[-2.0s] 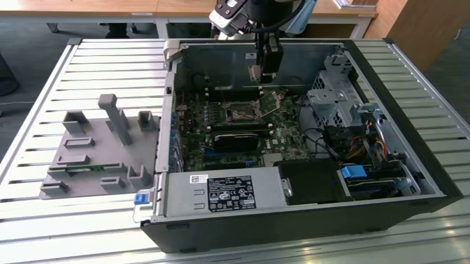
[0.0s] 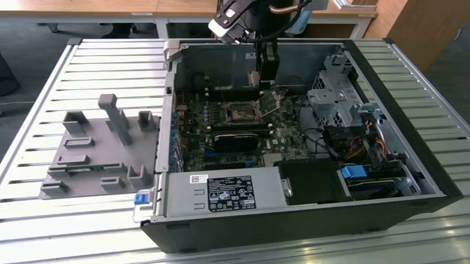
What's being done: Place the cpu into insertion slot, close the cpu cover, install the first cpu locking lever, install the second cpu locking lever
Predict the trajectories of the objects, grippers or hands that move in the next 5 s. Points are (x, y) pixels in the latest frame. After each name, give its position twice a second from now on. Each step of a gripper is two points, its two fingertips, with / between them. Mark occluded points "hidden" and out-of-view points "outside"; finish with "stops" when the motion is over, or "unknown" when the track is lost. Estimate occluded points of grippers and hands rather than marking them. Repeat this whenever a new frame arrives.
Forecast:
silver CPU chip: (258, 79) (258, 82) (257, 84) (257, 85) (256, 85) (256, 86) (256, 87) (256, 87) stops
gripper: (263, 92)/(261, 77) (262, 94)/(259, 79) (262, 96)/(258, 81) (262, 97)/(258, 82) (262, 97)/(258, 83) (262, 98)/(258, 83) (262, 98)/(258, 83) (262, 99)/(257, 84) (261, 100)/(257, 85) stops

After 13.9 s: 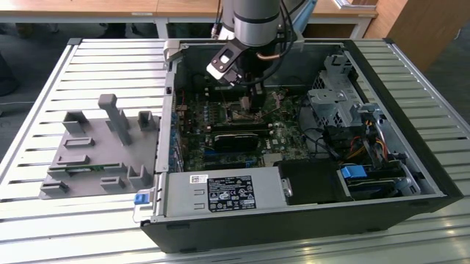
gripper: (253, 114)/(250, 101) (252, 115)/(249, 101) (251, 115)/(248, 102) (250, 116)/(247, 102) (249, 116)/(247, 103) (249, 116)/(246, 103) (248, 116)/(246, 102) (247, 117)/(245, 104) stops

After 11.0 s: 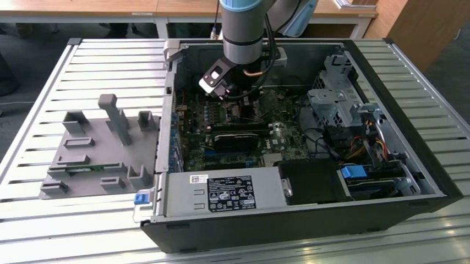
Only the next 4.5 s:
gripper: (243, 123)/(241, 108) (243, 122)/(241, 107) (243, 121)/(241, 106) (243, 119)/(241, 106) (243, 116)/(242, 109) (243, 112)/(242, 111) stops

